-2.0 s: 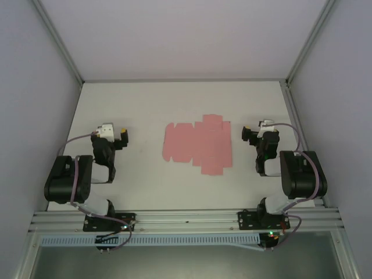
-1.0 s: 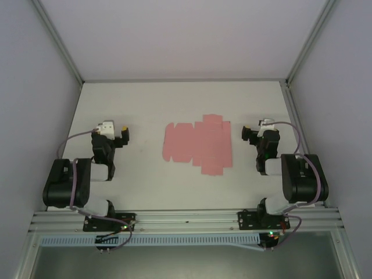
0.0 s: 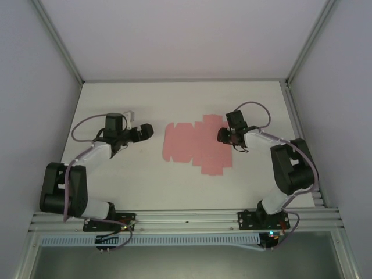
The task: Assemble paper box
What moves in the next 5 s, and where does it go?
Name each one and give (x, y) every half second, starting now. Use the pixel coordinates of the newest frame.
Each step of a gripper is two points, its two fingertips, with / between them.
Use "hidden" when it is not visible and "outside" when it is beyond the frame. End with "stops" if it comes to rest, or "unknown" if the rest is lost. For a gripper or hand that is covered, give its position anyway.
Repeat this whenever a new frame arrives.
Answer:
pink paper box: (199, 144) (198, 143) (198, 140) (200, 138) (198, 139) (197, 140) (196, 127) (189, 105) (195, 105) (196, 105) (190, 106)
robot's left gripper: (135, 132)/(151, 128) (155, 140)/(169, 136) (162, 139)/(175, 136) (172, 133)/(180, 131) (165, 141)/(173, 139) (167, 140)/(169, 140) (168, 126)/(168, 126) (160, 114)/(160, 114) (157, 117)/(157, 117) stops
robot's right gripper: (221, 135)/(228, 136) (222, 136)/(227, 138) (220, 135)/(224, 136) (220, 135)/(224, 136) (220, 135)/(224, 136) (220, 135)/(224, 137) (221, 131)/(233, 135) (230, 120)/(242, 121) (227, 115)/(233, 112) (226, 114)/(230, 111) (227, 112)/(227, 112)

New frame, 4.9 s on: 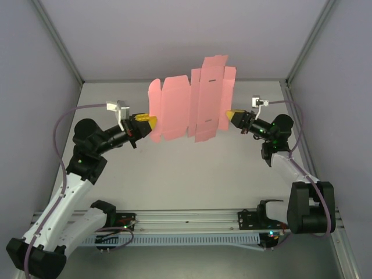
pink paper box: (193, 103) (176, 116) (188, 151) (185, 154) (181, 157) (180, 156) (179, 155) (178, 146) (178, 148) (178, 150) (181, 152)
robot's left gripper: (155, 117)/(155, 117) (136, 120)/(153, 121) (122, 132)/(142, 129) (130, 132)/(150, 129) (142, 126)/(161, 125) (153, 127)/(171, 129) (151, 129)/(169, 130) (145, 137)/(156, 136) (158, 132)/(160, 132) (155, 134)/(158, 135) (165, 137)/(165, 137)
robot's right gripper: (227, 112)/(227, 112) (214, 124)/(214, 123) (215, 144)/(215, 144) (204, 138)/(204, 138) (201, 135)/(201, 135) (200, 135)/(200, 135) (201, 136)/(201, 135) (208, 131)/(208, 131) (207, 134)/(207, 134) stops

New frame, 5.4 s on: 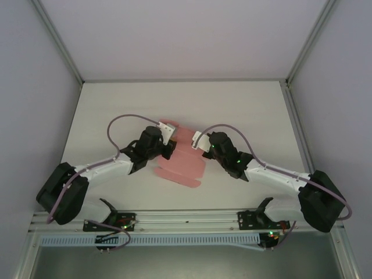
pink paper box: (183, 154) (187, 157) (191, 158) (192, 157) (193, 158) (194, 161) (193, 162) (192, 162) (191, 161) (189, 161) (183, 159)
robot's left gripper: (175, 140)/(176, 141) (157, 137)/(173, 143) (128, 132)/(147, 129) (148, 130)/(161, 130) (165, 141)/(174, 145) (168, 143)/(176, 149) (171, 146)/(179, 153) (175, 144)/(179, 146) (175, 140)/(175, 140) (175, 138)/(175, 138) (168, 140)/(168, 140)
robot's right gripper: (204, 136)/(205, 136) (204, 135)/(204, 135) (203, 137)/(203, 137) (203, 137)/(203, 137) (204, 136)/(204, 136) (203, 139)/(203, 139) (203, 142)/(203, 142) (202, 144)/(202, 144) (200, 145)/(200, 145) (199, 144)/(199, 144) (198, 147)/(202, 139)

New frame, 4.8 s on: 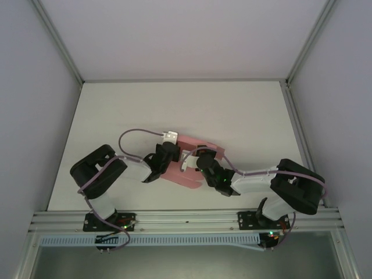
pink paper box: (188, 160) (181, 156) (180, 154) (181, 152) (183, 150) (181, 150) (180, 150) (178, 150) stops
robot's left gripper: (173, 141)/(173, 141) (167, 134)/(167, 134) (165, 135)/(165, 135) (166, 134)/(167, 134) (165, 131)/(165, 131) (161, 129)/(161, 129) (161, 131)/(161, 131) (160, 132)/(160, 132) (159, 132)/(159, 132) (160, 134)/(160, 134) (161, 134)/(161, 134)
robot's right gripper: (199, 145)/(199, 145) (192, 140)/(209, 123) (207, 128)/(230, 118) (199, 135)/(220, 126) (202, 130)/(222, 127) (217, 142)/(238, 143) (207, 133)/(228, 132) (195, 134)/(214, 130) (213, 135)/(233, 132) (228, 127)/(248, 128) (198, 142)/(210, 135)

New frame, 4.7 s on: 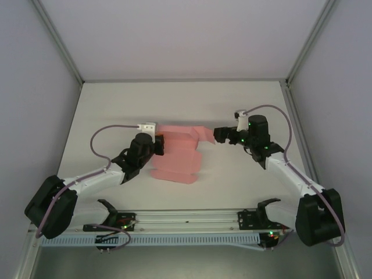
pink paper box: (178, 152) (177, 152) (177, 151) (179, 149) (182, 147) (183, 147) (180, 148) (177, 147) (167, 146) (178, 155) (179, 153)
robot's left gripper: (161, 134)/(161, 134) (161, 134)/(161, 134) (161, 134)/(161, 134) (162, 133)/(162, 133) (164, 132)/(164, 132) (162, 134)/(163, 134) (164, 134)/(164, 134) (165, 127)/(165, 127) (176, 125)/(176, 125) (186, 134)/(186, 141) (186, 115)/(192, 136)
robot's right gripper: (215, 129)/(231, 127) (193, 145)/(205, 136) (192, 138)/(206, 131) (191, 134)/(201, 129) (199, 123)/(200, 123) (201, 125)/(202, 125) (194, 128)/(206, 125) (187, 123)/(206, 117) (226, 140)/(247, 145) (233, 149)/(253, 156) (221, 148)/(241, 149)

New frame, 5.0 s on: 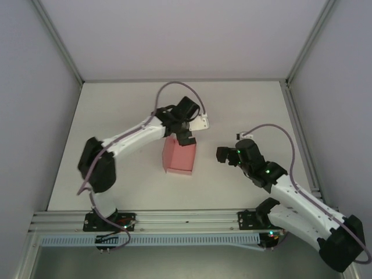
pink paper box: (179, 153) (179, 153) (173, 144) (179, 138) (185, 139) (185, 139) (185, 139) (185, 139) (185, 136) (186, 128) (185, 127)
robot's left gripper: (187, 116)/(191, 137) (125, 121)/(147, 119) (113, 131)/(133, 124) (112, 131)/(132, 124) (127, 129)/(147, 127) (145, 125)/(163, 133) (161, 122)/(169, 130) (167, 127)/(170, 130) (168, 126)/(168, 126) (172, 113)/(172, 113) (172, 114)/(172, 114)
robot's right gripper: (221, 148)/(241, 149) (188, 139)/(202, 131) (181, 142)/(186, 138) (198, 141)/(198, 141) (198, 147)/(204, 147) (195, 131)/(216, 126) (199, 128)/(211, 121) (201, 127)/(206, 124) (203, 124)/(203, 124) (203, 118)/(203, 118) (201, 115)/(201, 115)

